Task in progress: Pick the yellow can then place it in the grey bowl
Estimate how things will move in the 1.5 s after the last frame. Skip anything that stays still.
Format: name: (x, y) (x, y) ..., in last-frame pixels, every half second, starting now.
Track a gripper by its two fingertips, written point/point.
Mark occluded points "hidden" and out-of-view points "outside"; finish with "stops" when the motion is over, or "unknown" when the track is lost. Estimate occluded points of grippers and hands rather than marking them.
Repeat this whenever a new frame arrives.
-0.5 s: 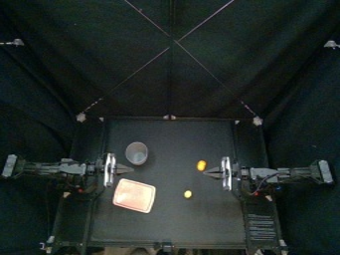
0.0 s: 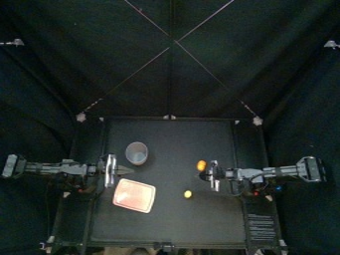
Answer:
right gripper: (199, 175)/(199, 176) (193, 182)/(193, 184) (189, 185)/(189, 192) (188, 187)/(188, 199)

